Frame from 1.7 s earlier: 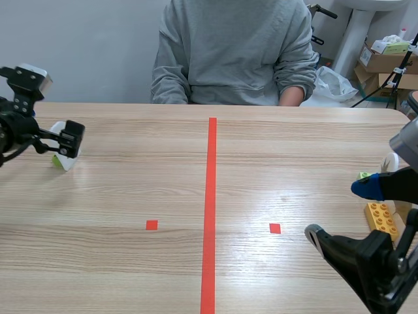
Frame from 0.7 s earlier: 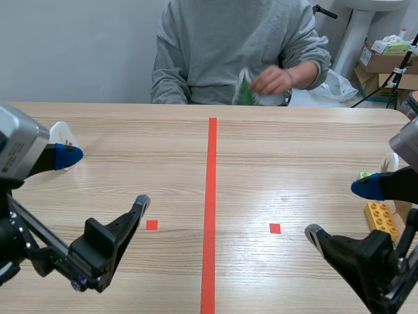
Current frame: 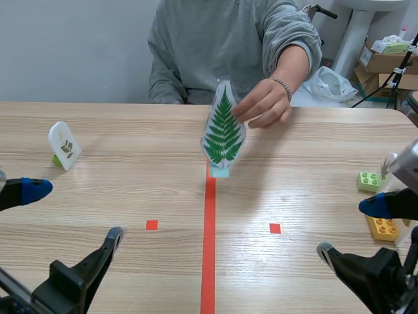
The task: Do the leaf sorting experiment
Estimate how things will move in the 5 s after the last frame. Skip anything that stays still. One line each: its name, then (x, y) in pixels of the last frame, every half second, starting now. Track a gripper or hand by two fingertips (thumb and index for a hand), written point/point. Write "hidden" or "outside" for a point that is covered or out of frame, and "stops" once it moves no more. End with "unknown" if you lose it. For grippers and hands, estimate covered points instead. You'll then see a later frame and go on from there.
green fern leaf card on light blue brick: (223, 130) (217, 138) stops
hand on the right: (236, 110)/(232, 113) (229, 119)/(224, 123) (225, 125)/(218, 129) (223, 115)/(219, 120) (220, 67)/(220, 73) outside outside outside outside outside outside
robot's left gripper: (52, 192)/(116, 230) (28, 191)/(91, 221) (29, 187)/(93, 220) (29, 186)/(93, 219) (29, 186)/(93, 219) (29, 186)/(93, 219) (29, 186)/(93, 220) (29, 186)/(93, 220) (29, 186)/(93, 220) (34, 190)/(96, 224) (103, 162)/(142, 199)
robot's right gripper: (323, 254)/(359, 213) (328, 258)/(364, 216) (326, 255)/(363, 213) (325, 253)/(362, 212) (324, 250)/(361, 210) (323, 247)/(360, 206) (323, 247)/(360, 206) (320, 237)/(358, 197) (320, 237)/(358, 197) (322, 243)/(359, 203) (322, 244)/(360, 203)

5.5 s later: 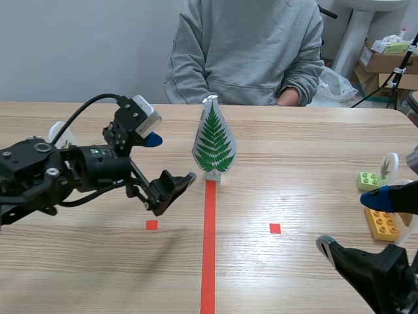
green fern leaf card on light blue brick: (214, 140) (214, 140) (214, 140) (216, 141) (221, 146) (192, 131) (137, 136) (69, 147) (43, 147) (36, 151) (31, 152)
robot's left gripper: (164, 144)/(194, 174) (195, 136)/(224, 161) (216, 142)/(245, 170) (219, 149)/(235, 165) (226, 155)/(227, 156) (222, 155)/(222, 155) (146, 137)/(146, 137) (62, 147)/(62, 147) (48, 149)/(48, 149) (40, 154)/(52, 155) (17, 141)/(67, 149)

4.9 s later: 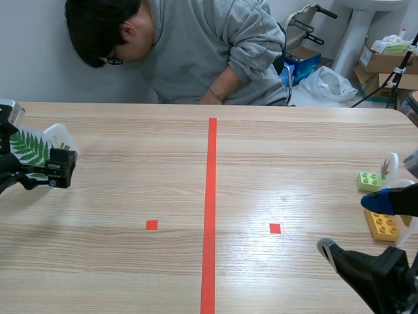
white round-leaf tile on small yellow brick: hidden hidden hidden hidden hidden (187, 116) (206, 166) (206, 169) (208, 182) stops
hand on the left: outside outside outside outside outside (184, 99)/(187, 106) (208, 151)/(209, 159) (211, 153)/(179, 179) (216, 169)/(194, 199) (230, 103)/(227, 113) outside
robot's left gripper: (24, 147)/(73, 152) outside/(43, 155) (21, 176)/(77, 211) (22, 191)/(77, 227) stops
robot's right gripper: (323, 247)/(361, 207) (323, 247)/(361, 207) (323, 248)/(361, 207) (333, 251)/(368, 211) (332, 250)/(368, 210) (329, 254)/(371, 208) stops

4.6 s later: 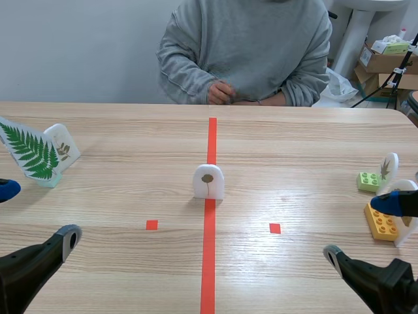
white round-leaf tile on small yellow brick: (208, 182) (208, 182) (208, 182) (208, 182) (208, 182) (208, 182) (208, 182) (208, 182) (208, 183) (207, 184) (255, 185)
robot's right gripper: (329, 253)/(370, 208) (329, 253)/(370, 208) (329, 253)/(370, 208) (331, 257)/(372, 211) (293, 203)/(329, 168) (242, 178)/(268, 146) (190, 190)/(216, 158) (193, 200)/(216, 176) (197, 188)/(208, 177) (201, 182)/(203, 180) (301, 155)/(304, 154)

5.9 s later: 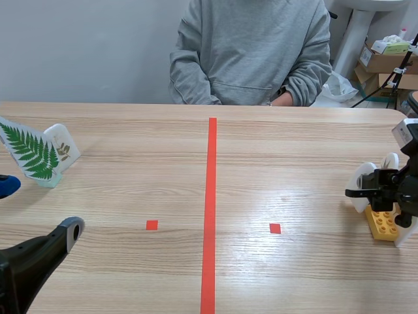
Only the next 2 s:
white round-leaf tile on small yellow brick: (364, 187) (363, 190) (355, 185) (353, 181) (353, 181)
robot's right gripper: (361, 180)/(364, 180) (353, 185)/(372, 185) (342, 184)/(381, 184) (369, 169)/(414, 144) (344, 204)/(390, 158)

